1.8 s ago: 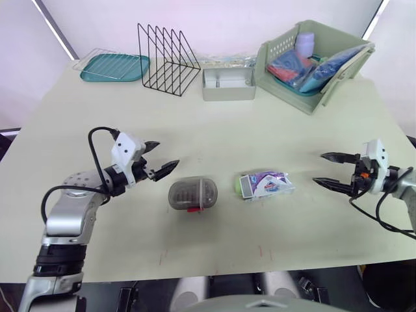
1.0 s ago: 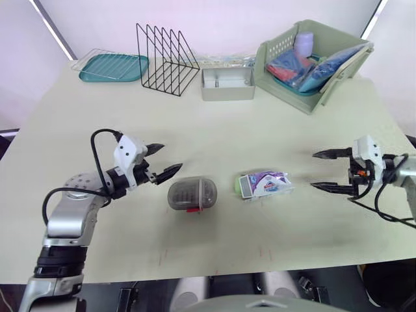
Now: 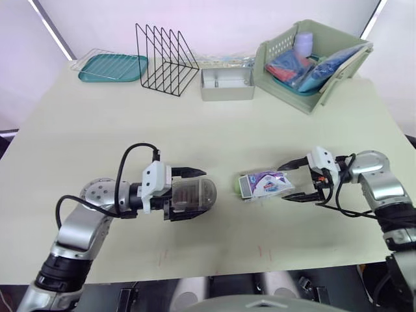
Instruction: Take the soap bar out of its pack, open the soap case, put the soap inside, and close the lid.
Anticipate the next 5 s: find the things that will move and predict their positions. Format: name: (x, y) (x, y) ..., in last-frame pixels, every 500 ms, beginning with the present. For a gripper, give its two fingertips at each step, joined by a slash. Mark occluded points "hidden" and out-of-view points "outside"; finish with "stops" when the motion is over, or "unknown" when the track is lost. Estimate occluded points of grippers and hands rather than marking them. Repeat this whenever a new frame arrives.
purple and white soap pack: (266, 185) (263, 185) (275, 178) (284, 175) (307, 161) (337, 144) (354, 142) (351, 146) (339, 148) stops
green soap bar: (254, 185) (252, 187) (265, 180) (267, 181) (268, 183) stops
left gripper: (207, 174)/(208, 210) (206, 175)/(210, 209) (205, 174)/(210, 209) (205, 173)/(208, 208) (208, 171)/(213, 205) (212, 171)/(219, 203) (213, 172)/(220, 205) (212, 173)/(219, 206) (210, 171)/(217, 204) (207, 173)/(212, 206) (193, 176)/(191, 211)
right gripper: (277, 169)/(281, 198) (281, 174)/(283, 186) (296, 168)/(297, 176) (305, 164)/(306, 171) (329, 156)/(328, 162) (357, 147)/(354, 153) (361, 151)/(357, 154) (351, 149)/(343, 156) (340, 133)/(325, 159) (311, 177)/(310, 210) (307, 181)/(307, 216)

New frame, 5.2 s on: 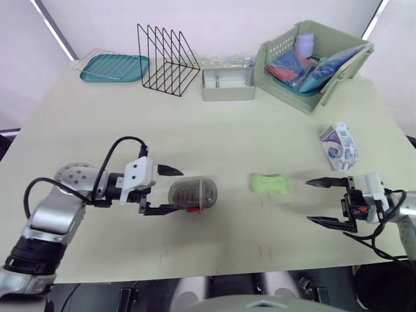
translucent grey soap case with red clip: (187, 194) (187, 194) (187, 194) (188, 193) (193, 189) (210, 178) (228, 169) (232, 168) (232, 167) (231, 166) (228, 166)
clear rounded soap case lid: (209, 193) (209, 193) (209, 193) (211, 192) (216, 188) (234, 176) (253, 166) (257, 165) (257, 164) (265, 163) (298, 161)
grey slotted soap tray: (192, 194) (192, 194) (192, 194) (194, 193) (198, 190) (215, 179) (234, 169) (238, 168) (238, 167) (237, 166) (233, 166)
left gripper: (184, 174)/(182, 209) (181, 181)/(179, 213) (189, 180)/(188, 211) (190, 178)/(189, 209) (194, 174)/(194, 205) (210, 163)/(211, 194) (229, 153)/(230, 186) (233, 153)/(235, 185) (233, 152)/(235, 184) (232, 151)/(234, 183) (227, 152)/(230, 183)
right gripper: (305, 183)/(306, 217) (304, 181)/(305, 215) (305, 181)/(304, 214) (305, 181)/(305, 215) (303, 175)/(304, 209) (284, 164)/(288, 184) (258, 162)/(263, 163) (248, 164)/(255, 166) (249, 164)/(254, 165) (257, 163)/(261, 164) (290, 160)/(294, 162)

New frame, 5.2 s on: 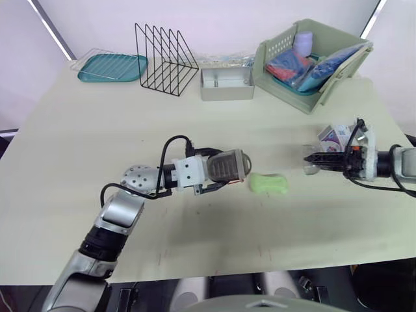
translucent grey soap case with red clip: (226, 166) (224, 170) (222, 167) (220, 164) (220, 170) (220, 177) (221, 177) (204, 178) (196, 179) stops
clear rounded soap case lid: (311, 160) (309, 162) (303, 162) (298, 163) stops
grey slotted soap tray: (231, 166) (229, 170) (227, 167) (224, 164) (224, 171) (226, 178) (229, 179) stops
left gripper: (226, 152)/(228, 183) (223, 155)/(226, 186) (221, 153)/(223, 183) (218, 150)/(221, 180) (219, 156)/(219, 185) (221, 163)/(219, 190) (221, 164)/(218, 190) (204, 164)/(201, 191) (196, 163)/(193, 191) (191, 173)/(192, 204) (184, 191)/(189, 227)
right gripper: (303, 159)/(307, 161) (300, 161)/(305, 162) (300, 169)/(301, 183) (300, 176)/(297, 204) (297, 187)/(293, 222) (294, 195)/(290, 232) (294, 196)/(290, 231) (294, 195)/(289, 230) (294, 195)/(290, 230) (287, 186)/(284, 220) (275, 172)/(275, 203)

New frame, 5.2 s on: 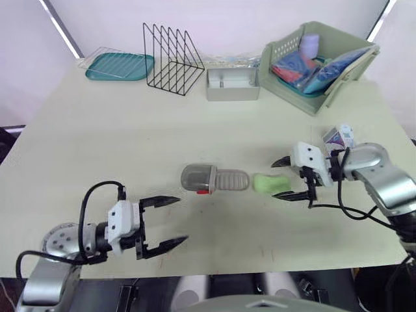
green soap bar: (272, 184) (272, 184) (272, 185) (257, 169) (233, 175) (232, 177) (230, 179) stops
left gripper: (181, 199)/(188, 236) (182, 199)/(190, 235) (183, 198)/(191, 235) (185, 198)/(192, 235) (183, 196)/(192, 231) (183, 194)/(192, 228) (182, 192)/(192, 226) (182, 173)/(188, 206) (190, 161)/(187, 191) (194, 163)/(187, 191) (196, 166)/(190, 193)
right gripper: (270, 166)/(272, 196) (269, 171)/(269, 195) (267, 175)/(267, 194) (252, 161)/(253, 179) (229, 166)/(228, 185) (232, 161)/(231, 184) (235, 156)/(234, 184) (261, 174)/(255, 204) (274, 186)/(266, 216) (277, 192)/(268, 223) (275, 191)/(266, 221)

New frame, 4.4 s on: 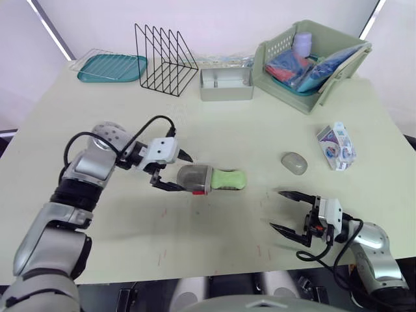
translucent grey soap case with red clip: (195, 179) (195, 179) (196, 178) (197, 178) (198, 177) (198, 177) (199, 177) (204, 177) (215, 177) (223, 176) (221, 177)
left gripper: (193, 162)/(187, 190) (196, 166)/(189, 194) (198, 165)/(192, 192) (199, 164)/(193, 191) (200, 164)/(194, 191) (200, 164)/(195, 191) (201, 164)/(196, 191) (205, 164)/(201, 191) (215, 163)/(212, 191) (222, 162)/(220, 190) (221, 162)/(219, 190)
right gripper: (278, 192)/(269, 223) (275, 191)/(266, 222) (274, 190)/(265, 220) (255, 172)/(249, 202) (238, 162)/(236, 191) (236, 168)/(233, 195) (236, 170)/(234, 192) (237, 169)/(235, 189) (240, 164)/(238, 189) (249, 164)/(248, 186) (256, 169)/(255, 179)

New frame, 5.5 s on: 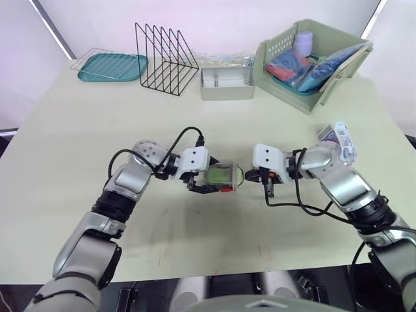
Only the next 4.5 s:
green soap bar: (224, 175) (225, 173) (231, 170) (232, 168) stops
translucent grey soap case with red clip: (222, 176) (222, 174) (227, 170) (229, 168) (229, 167) stops
grey slotted soap tray: (225, 177) (226, 175) (232, 172) (234, 169) stops
left gripper: (221, 162)/(220, 190) (221, 160)/(221, 188) (226, 156)/(226, 185) (228, 154)/(228, 183) stops
right gripper: (245, 174)/(245, 177) (264, 168)/(260, 187) (257, 177)/(250, 185) (243, 176)/(236, 179) (236, 173)/(228, 175) (232, 174)/(225, 176) (232, 174)/(225, 176) (233, 173)/(227, 175) stops

